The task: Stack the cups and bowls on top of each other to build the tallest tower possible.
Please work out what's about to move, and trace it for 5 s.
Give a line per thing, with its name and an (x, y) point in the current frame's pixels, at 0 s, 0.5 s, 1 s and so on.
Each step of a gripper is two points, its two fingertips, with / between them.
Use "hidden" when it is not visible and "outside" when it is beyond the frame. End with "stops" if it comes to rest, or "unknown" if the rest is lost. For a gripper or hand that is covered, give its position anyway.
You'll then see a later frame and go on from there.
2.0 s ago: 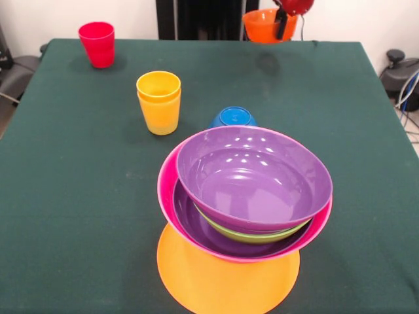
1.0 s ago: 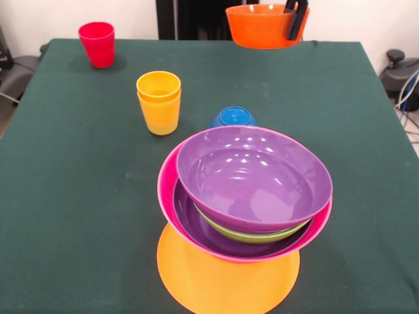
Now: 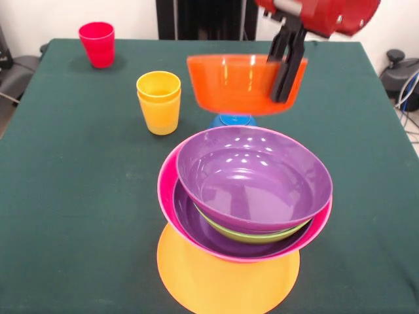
orange bowl: (246, 84) (249, 119) (261, 133) (268, 143) (270, 159) (270, 173) (268, 176) (264, 176) (258, 176) (256, 174) (256, 173)
gripper: (273, 99)/(273, 99) (274, 139)/(274, 139) (288, 155)/(288, 155) (300, 163)/(300, 163) (304, 181)/(304, 181) (304, 199)/(304, 199) (300, 202)/(300, 202) (295, 200)/(295, 200) (283, 199)/(283, 199) (278, 200)/(252, 179) (272, 188)/(246, 167)

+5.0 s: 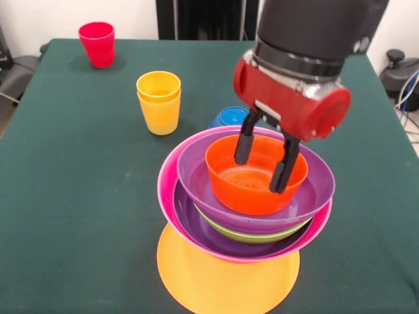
gripper: (272, 188)/(246, 167) (235, 140)/(211, 123) (200, 101)/(182, 87) (209, 102)/(193, 89) (207, 97)/(192, 84) (196, 86)/(182, 73) (194, 81)/(180, 70) (187, 82)/(173, 70) (163, 83)/(151, 71) (165, 97)/(152, 86) (184, 105)/(171, 94)

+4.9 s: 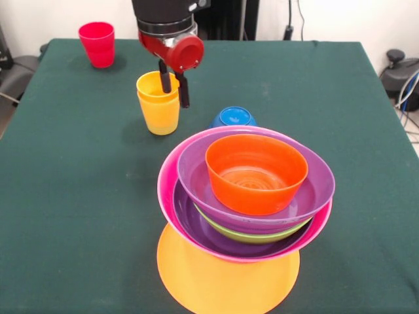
nested yellow cups: (160, 102) (161, 102) (161, 101) (161, 101) (161, 101) (161, 101) (161, 101) (162, 101) (164, 99) (172, 91) (172, 82)
gripper: (182, 105)/(169, 94) (190, 109)/(177, 97) (190, 112)/(177, 102) (189, 111)/(176, 100) (185, 95)/(172, 84) (177, 80)/(164, 70) (175, 86)/(162, 76) (185, 98)/(172, 88) (192, 104)/(180, 94) (189, 98)/(188, 97) (188, 82)/(187, 82)

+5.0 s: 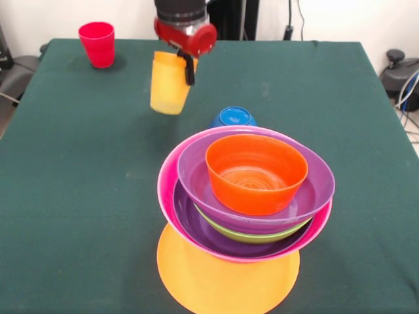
nested yellow cups: (172, 82) (194, 45) (236, 21) (272, 23) (274, 59) (256, 120) (266, 136) (280, 127) (273, 124) stops
gripper: (188, 82)/(187, 82) (212, 42)/(211, 42) (259, 13)/(259, 13) (312, 10)/(311, 10) (314, 56)/(313, 56) (293, 117)/(292, 117) (300, 133)/(300, 133) (314, 125)/(314, 124) (306, 123)/(305, 123) (304, 123)/(304, 123) (302, 123)/(301, 123)

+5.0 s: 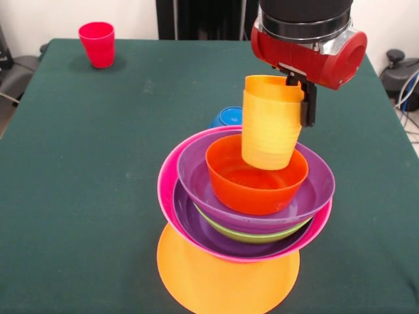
nested yellow cups: (273, 121) (267, 130) (264, 138) (261, 141) (256, 140) (252, 142) stops
gripper: (302, 123)/(301, 122) (296, 131)/(296, 131) (293, 139)/(292, 139) (289, 146)/(288, 145) (299, 156)/(272, 141) (296, 156)/(268, 140) (277, 133)/(248, 117) (255, 75)/(227, 62) (231, 36)/(206, 25) (190, 29)/(172, 19) (162, 43)/(149, 34)

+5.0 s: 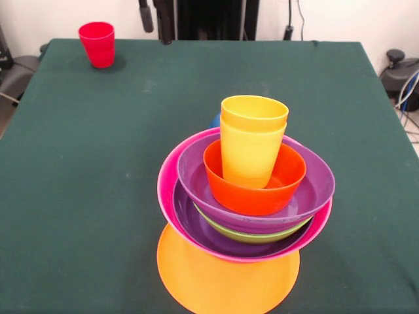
gripper: (164, 41)/(151, 32) (155, 52)/(143, 43) (135, 32)/(126, 24) (118, 23)/(109, 15) (136, 32)/(126, 24) (140, 35)/(130, 27) (118, 29)/(108, 21) (112, 28)/(101, 21) (102, 43)/(92, 35) (97, 59)/(86, 51) (96, 61)/(86, 53)

